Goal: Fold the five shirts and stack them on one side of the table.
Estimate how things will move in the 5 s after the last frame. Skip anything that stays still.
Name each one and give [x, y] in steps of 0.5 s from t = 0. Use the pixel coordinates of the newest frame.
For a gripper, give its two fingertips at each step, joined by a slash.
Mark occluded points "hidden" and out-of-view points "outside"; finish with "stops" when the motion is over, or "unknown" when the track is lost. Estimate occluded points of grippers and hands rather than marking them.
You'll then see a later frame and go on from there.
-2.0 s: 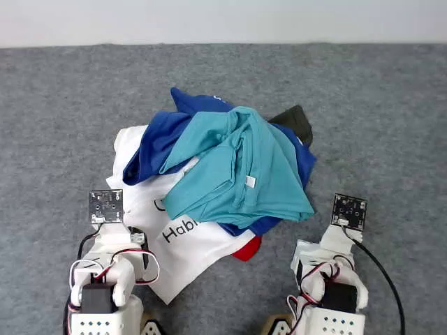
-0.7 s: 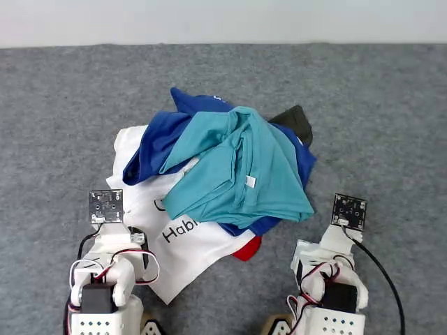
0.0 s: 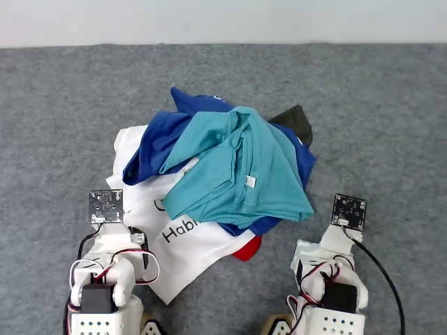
teal shirt: [236, 170] [236, 170] [236, 170] [236, 170] [236, 170] [238, 170] [193, 158] [90, 135] [20, 145] [35, 161] [40, 165]
blue shirt: [220, 159] [220, 159] [220, 159] [220, 159] [220, 159] [220, 158] [184, 153] [92, 146] [21, 157] hidden hidden
white shirt: [176, 211] [176, 211] [176, 211] [176, 211] [176, 211] [175, 208] [150, 199] [95, 189] [38, 195] [36, 202] [38, 206]
left gripper: [120, 255]/[113, 255] [122, 247]/[115, 246] [117, 190]/[110, 186] [159, 192]/[119, 155] [196, 200]/[165, 159] [198, 184]/[180, 158] [140, 149]/[135, 141] [40, 122]/[38, 116] outside outside [39, 133]/[3, 115]

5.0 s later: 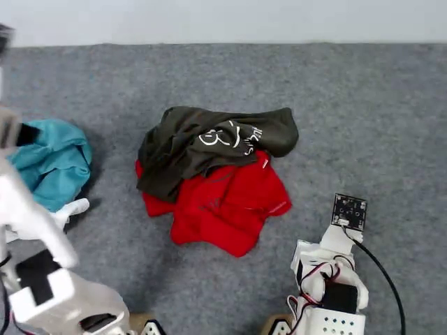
teal shirt: [40, 165] [40, 165] [40, 165] [40, 165] [40, 165] [42, 167] [44, 172] stops
dark olive shirt: [211, 145] [211, 145] [211, 145] [196, 134] [115, 111] [30, 111] [34, 135] [36, 150] stops
left gripper: [39, 133]/[3, 115] [111, 147]/[80, 124] [183, 161]/[157, 133] [181, 133]/[172, 122] [90, 98]/[84, 93] [6, 94]/[0, 91] outside [14, 180]/[0, 174] [84, 198]/[60, 183] [124, 207]/[100, 189] [129, 203]/[106, 186]
right gripper: [323, 264]/[330, 265] [323, 264]/[330, 265] [323, 264]/[330, 265] [323, 264]/[330, 265] [323, 264]/[330, 265] [323, 264]/[330, 265] [323, 264]/[330, 265] [323, 264]/[330, 265] [323, 264]/[330, 265] [315, 247]/[322, 248] [308, 212]/[316, 212]

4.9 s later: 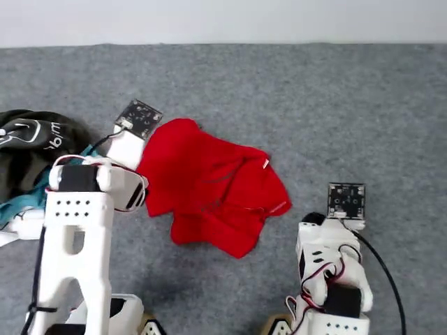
red shirt: [211, 187] [211, 187] [211, 187] [211, 187] [211, 187] [212, 188] [215, 186] [220, 186] [223, 186] stops
left gripper: [134, 204]/[112, 186] [109, 198]/[82, 187] [105, 197]/[77, 187] [105, 197]/[77, 187] [105, 197]/[77, 187] [105, 197]/[77, 187] [122, 195]/[92, 184] [136, 192]/[107, 179] [147, 207]/[123, 187] [153, 220]/[134, 197] [161, 218]/[146, 201]
right gripper: [312, 214]/[318, 214] [294, 204]/[304, 201] [260, 187]/[278, 179] [246, 193]/[266, 183] [254, 192]/[264, 187] [273, 186]/[280, 182] [289, 179]/[296, 174] [308, 166]/[314, 161] [317, 156]/[323, 151] stops

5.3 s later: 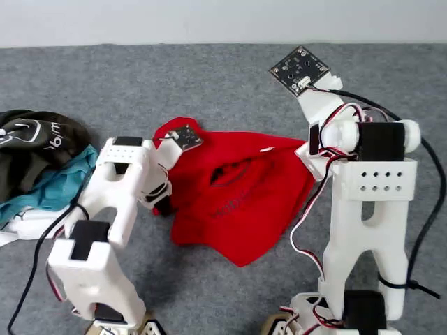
red shirt: [225, 186] [224, 177] [224, 168] [200, 141] [181, 159] [178, 190] [191, 198] [201, 184] [207, 162] [207, 170] [207, 187]
left gripper: [166, 215]/[154, 204] [138, 160]/[127, 151] [109, 104]/[101, 99] [42, 43]/[36, 40] [2, 49]/[0, 45] [8, 69]/[3, 66] [88, 84]/[81, 79] [128, 78]/[121, 73] [130, 55]/[123, 50] [129, 80]/[123, 74] [129, 118]/[123, 112]
right gripper: [318, 155]/[324, 149] [317, 139]/[323, 134] [316, 124]/[323, 118] [343, 88]/[352, 79] [372, 110]/[382, 98] [363, 140]/[373, 130] [344, 133]/[351, 126] [327, 103]/[334, 97] [323, 73]/[330, 67] [321, 98]/[327, 92] [318, 135]/[324, 129]

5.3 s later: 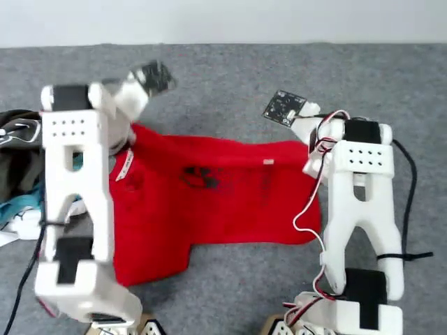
red shirt: [206, 197] [207, 206] [207, 208] stops
left gripper: [129, 141]/[123, 134] [122, 230]/[117, 223] [124, 254]/[119, 248] [123, 256]/[118, 249] [122, 263]/[117, 256] [127, 283]/[114, 258] [123, 227]/[102, 207] [132, 192]/[111, 180] [123, 180]/[102, 171] [69, 184]/[47, 179] outside
right gripper: [316, 158]/[322, 152] [318, 198]/[323, 193] [321, 209]/[326, 203] [326, 203]/[331, 197] [321, 207]/[326, 201] [316, 219]/[327, 205] [312, 191]/[328, 177] [299, 182]/[318, 170] [297, 180]/[317, 169] [265, 181]/[284, 170] [186, 241]/[198, 224]

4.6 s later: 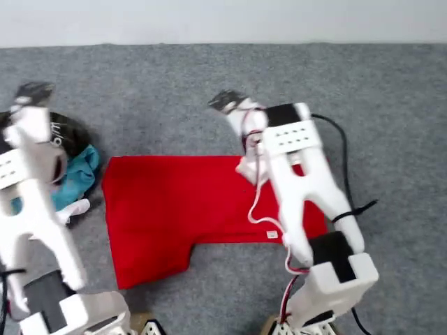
red shirt: [207, 210] [207, 210] [207, 210] [207, 210] [207, 208] [209, 201] stops
right gripper: [257, 181]/[276, 170] [169, 256]/[179, 238] [141, 283]/[145, 265] [136, 275]/[138, 267] [132, 255]/[135, 249] [134, 213]/[138, 206] [134, 201]/[138, 194] [147, 187]/[154, 174] [155, 197]/[165, 181] [166, 191]/[176, 176] [142, 198]/[152, 181]

